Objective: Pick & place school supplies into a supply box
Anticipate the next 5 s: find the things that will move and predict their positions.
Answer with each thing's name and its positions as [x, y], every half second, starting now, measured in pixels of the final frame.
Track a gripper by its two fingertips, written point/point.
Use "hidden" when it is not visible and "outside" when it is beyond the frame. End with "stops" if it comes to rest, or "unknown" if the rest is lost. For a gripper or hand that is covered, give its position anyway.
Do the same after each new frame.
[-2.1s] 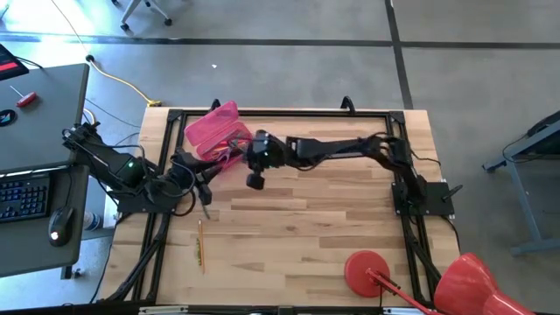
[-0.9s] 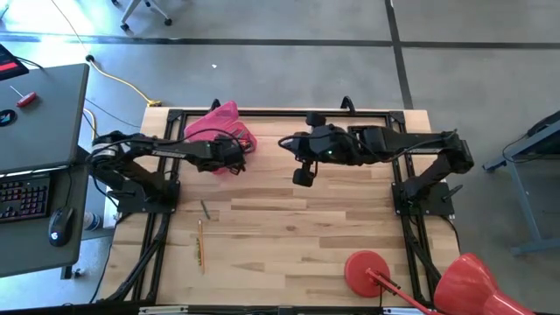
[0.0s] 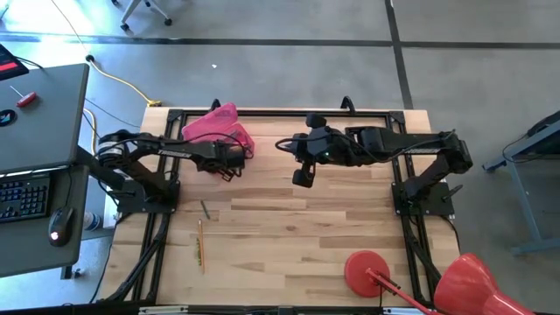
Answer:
orange pencil: [201, 247] [201, 247] [201, 247] hidden hidden hidden hidden hidden hidden [204, 245] [213, 237]
robot's left gripper: [213, 161]/[213, 161] [202, 168]/[202, 169] [195, 222]/[199, 225] [189, 249]/[194, 251] [194, 250]/[197, 251] [196, 250]/[197, 250] [194, 252]/[200, 254] [197, 252]/[203, 254] [194, 254]/[200, 255] [202, 249]/[207, 251] [215, 231]/[215, 231]
robot's right gripper: [286, 148]/[286, 148] [288, 149]/[288, 149] [274, 175]/[274, 175] [273, 183]/[273, 183] stops

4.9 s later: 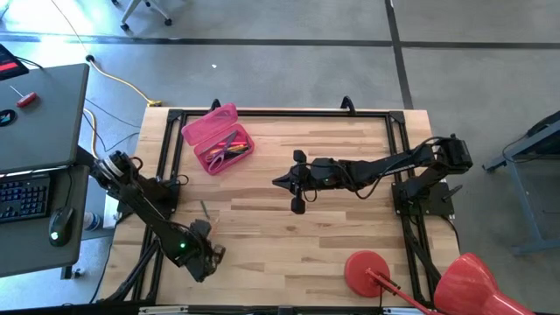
orange pencil: [209, 242] [229, 215] [240, 208] hidden hidden hidden hidden [225, 150] stops
robot's left gripper: [208, 241]/[210, 241] [228, 214]/[229, 215] [240, 206]/[245, 208] [245, 199]/[249, 201] [247, 196]/[248, 197] [237, 178]/[238, 178] [230, 147]/[232, 147] [228, 142]/[233, 145] [222, 118]/[228, 123] [202, 145]/[207, 150] [191, 200]/[196, 205]
robot's right gripper: [273, 183]/[273, 183] [273, 183]/[273, 183] [273, 183]/[273, 183] [274, 184]/[274, 184] [273, 183]/[273, 183] [274, 183]/[274, 183] [274, 184]/[274, 184] [272, 187]/[272, 187] [247, 201]/[248, 194] [231, 203]/[233, 196] [239, 195]/[240, 187]

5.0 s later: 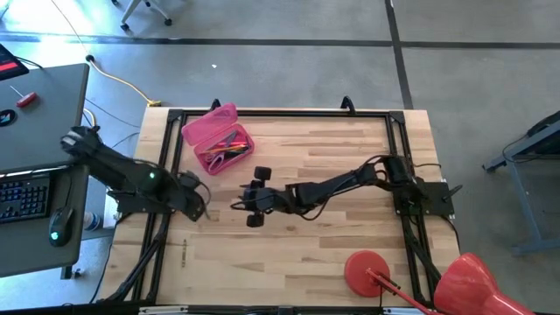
robot's left gripper: [191, 200]/[196, 205] [195, 209]/[199, 215] [200, 202]/[204, 208] [230, 194]/[234, 200] [225, 169]/[230, 175] [221, 157]/[226, 163] stops
robot's right gripper: [239, 195]/[240, 187] [246, 190]/[247, 183] [246, 197]/[247, 189] [262, 204]/[263, 196] [275, 183]/[279, 177] [288, 182]/[293, 178] [284, 185]/[288, 180] [294, 194]/[298, 189] [293, 190]/[297, 184] [308, 181]/[312, 176] [305, 178]/[310, 174]

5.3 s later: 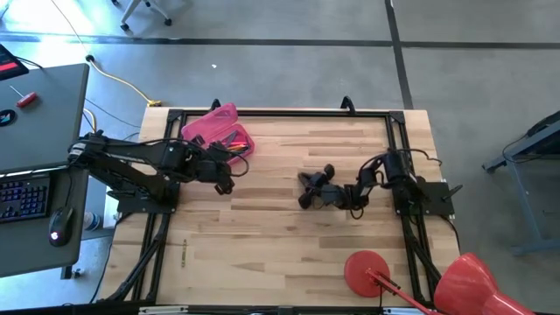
robot's left gripper: [223, 156]/[228, 163] [206, 126]/[212, 133] [201, 114]/[207, 123] [206, 125]/[212, 134] [210, 153]/[214, 161] [186, 220]/[192, 225] [178, 251]/[185, 254] [182, 246]/[188, 249] [192, 243]/[192, 243] [216, 215]/[218, 216] [230, 203]/[234, 207]
robot's right gripper: [302, 181]/[304, 178] [285, 175]/[285, 175] [226, 155]/[227, 154] [220, 151]/[221, 150] [212, 166]/[214, 161] [234, 161]/[234, 156] [245, 145]/[246, 141] [242, 146]/[243, 142] [241, 152]/[242, 148] [250, 158]/[250, 153] [282, 148]/[283, 143]

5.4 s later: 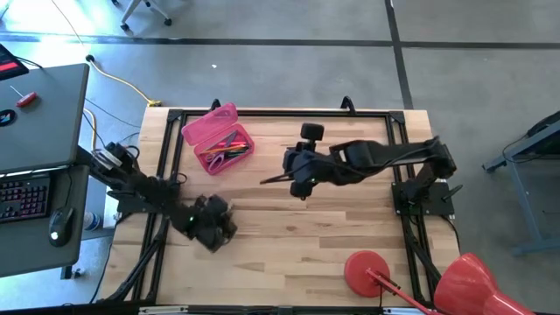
thin olive pen: [226, 214] [226, 215] [227, 215] [227, 214] [227, 213] hidden hidden hidden hidden [217, 156] [217, 156]
robot's left gripper: [227, 210]/[232, 215] [223, 211]/[228, 215] [224, 208]/[229, 213] [229, 206]/[233, 211] [229, 207]/[231, 210] [231, 194]/[232, 195] [219, 150]/[222, 151] [215, 142]/[220, 143] [218, 122]/[223, 125] [192, 110]/[193, 111] [185, 109]/[186, 109]
robot's right gripper: [287, 155]/[288, 149] [284, 156]/[286, 151] [293, 157]/[295, 151] [293, 163]/[294, 157] [292, 174]/[293, 168] [297, 199]/[297, 194] [293, 207]/[294, 202] [295, 197]/[296, 192] [281, 176]/[282, 171] [264, 167]/[265, 165] [258, 164]/[258, 164]

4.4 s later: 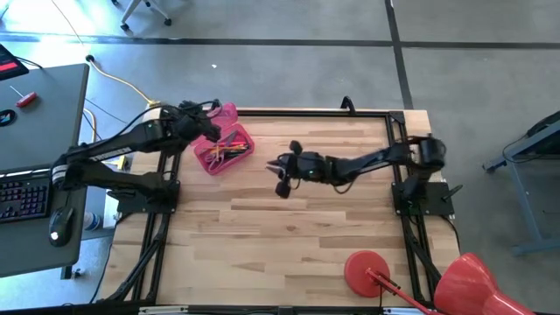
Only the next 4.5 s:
pink supply box: [218, 139] [218, 139] [220, 143] [224, 146] [227, 147] stops
robot's left gripper: [199, 111]/[200, 111] [183, 107]/[183, 107] [206, 119]/[206, 119] [222, 143]/[222, 143] [220, 164]/[220, 164] [230, 156]/[230, 156] [213, 122]/[214, 123] [201, 156]/[201, 156] [207, 179]/[207, 179] [214, 192]/[214, 195]
robot's right gripper: [267, 167]/[268, 164] [259, 164]/[259, 164] [259, 162]/[259, 162] [264, 154]/[264, 154] [255, 142]/[255, 142] [257, 140]/[257, 140] [267, 128]/[267, 128] [334, 156]/[334, 155] [357, 187]/[357, 187] [355, 189]/[355, 189]

